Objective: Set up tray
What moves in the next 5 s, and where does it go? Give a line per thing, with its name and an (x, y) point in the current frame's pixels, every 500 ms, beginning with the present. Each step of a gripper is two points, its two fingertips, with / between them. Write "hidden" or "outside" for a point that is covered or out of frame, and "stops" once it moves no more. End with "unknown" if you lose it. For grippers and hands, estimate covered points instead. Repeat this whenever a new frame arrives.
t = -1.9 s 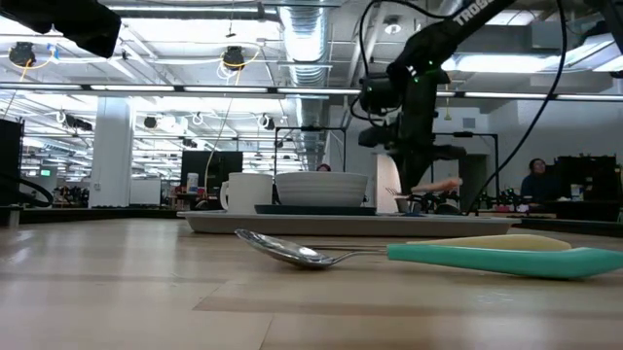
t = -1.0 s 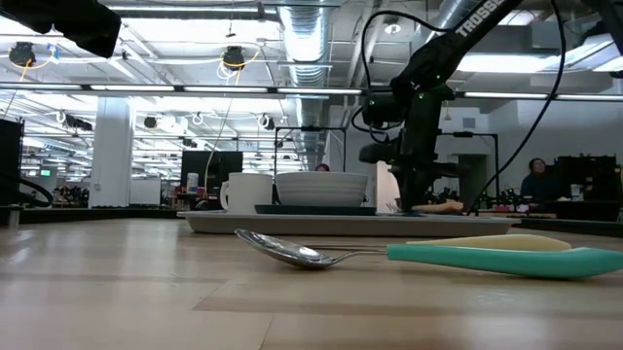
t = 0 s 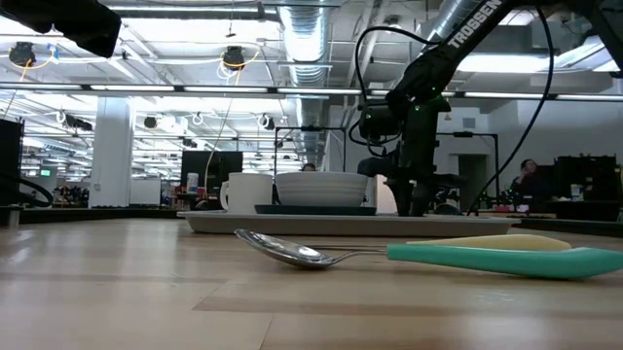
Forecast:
robot's left gripper: (116, 25)/(101, 16) (116, 25)/(101, 16) (116, 25)/(101, 16) (119, 27)/(105, 19) (119, 24)/(106, 13) (143, 7)/outside stops
robot's right gripper: (404, 225)/(413, 226) (403, 222)/(414, 223) (420, 200)/(431, 200) (436, 150)/(441, 152) (449, 134)/(444, 141) (378, 100)/(378, 113) (300, 126)/(305, 140) (323, 154)/(326, 166) (315, 157)/(319, 169) stops

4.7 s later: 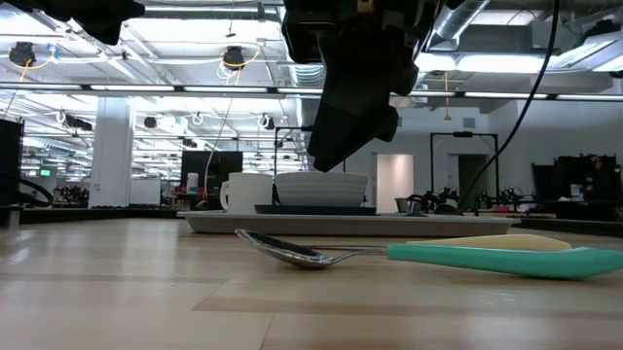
robot's right gripper: (316, 158)/(320, 169) (316, 158)/(320, 169) (316, 158)/(320, 169) (317, 159)/(321, 170) (343, 174)/(345, 183) (379, 193)/(381, 198) (398, 204)/(400, 208) (397, 213)/(397, 217) (393, 207)/(396, 217) (357, 190)/(364, 204) (337, 201)/(341, 211)

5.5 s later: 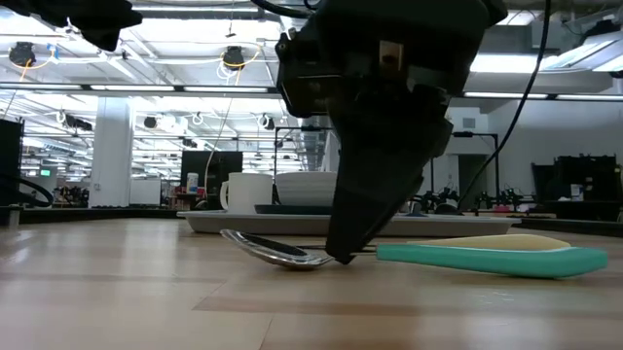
spoon with teal handle: (419, 256) (424, 255) (429, 254) (433, 254) (444, 238) (451, 202) (441, 165) (442, 113) (441, 60) (417, 109) (416, 155)
robot's right gripper: (336, 256)/(340, 260) (384, 268)/(383, 271) (376, 268)/(378, 270) (374, 269)/(375, 270) (381, 259)/(382, 260) (406, 213)/(406, 215) (390, 199)/(391, 200) (401, 123)/(402, 125) (410, 67)/(413, 69) (408, 118)/(411, 119) (406, 166)/(408, 167)

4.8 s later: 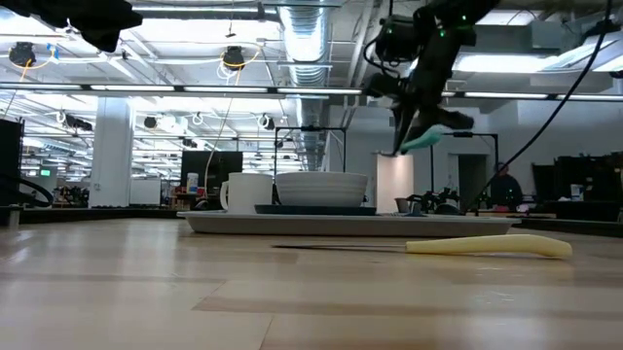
spoon with teal handle: (414, 144) (420, 171) (414, 204) (407, 214) (402, 217) stops
robot's right gripper: (397, 151)/(400, 152) (405, 178)/(409, 180) (399, 210)/(402, 211) (391, 222)/(395, 223) (390, 222)/(395, 223) (389, 221)/(396, 223) (388, 221)/(395, 223) (389, 221)/(396, 223) (385, 207)/(392, 209) (424, 189)/(430, 188) (456, 180)/(458, 180)

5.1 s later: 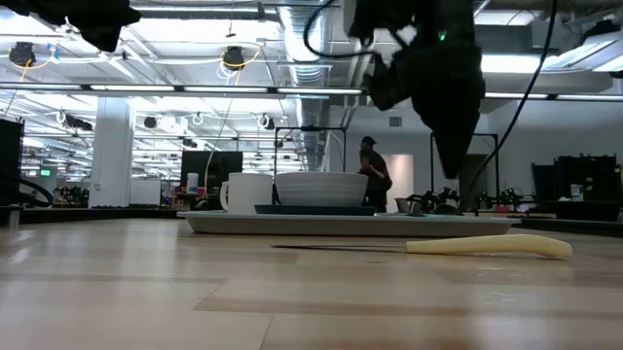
knife with yellow handle: (430, 246) (430, 246) (430, 246) (430, 246) (430, 246) (430, 246) (430, 246) (433, 245) (444, 240) (456, 235) (492, 222)
robot's right gripper: (451, 179)/(452, 180) (438, 162)/(439, 167) (435, 200)/(435, 204) (424, 203)/(424, 207) (414, 202)/(413, 206) (403, 198)/(402, 205) (421, 218)/(417, 224) (450, 275)/(442, 270) (449, 272)/(448, 270) (452, 244)/(450, 244) (497, 229)/(494, 229)

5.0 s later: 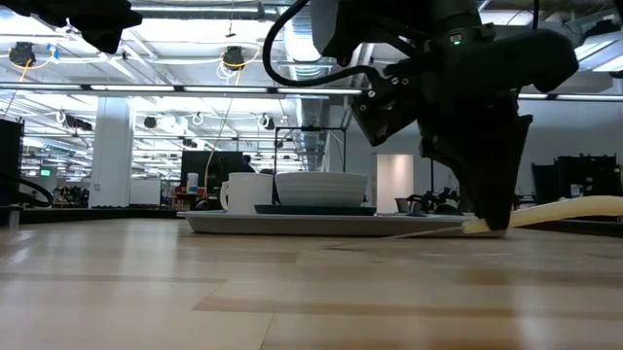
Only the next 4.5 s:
knife with yellow handle: (491, 224) (507, 199) (505, 114) (471, 139) (463, 186) (459, 211) hidden hidden hidden hidden
robot's left gripper: (140, 19)/(130, 11) (140, 19)/(130, 11) (140, 19)/(130, 10) (140, 18)/(131, 8) (141, 18)/(131, 9) (140, 18)/(131, 9) (140, 18)/(131, 9) (140, 18)/(131, 9) (148, 4)/outside (166, 87)/(161, 79)
robot's right gripper: (495, 229)/(493, 228) (517, 209)/(514, 209) (490, 98)/(490, 99) (452, 141)/(455, 141) (448, 195)/(451, 195) (444, 216)/(447, 216) (436, 216)/(444, 216) (433, 215)/(447, 216) (433, 160)/(443, 160) (435, 77)/(435, 84)

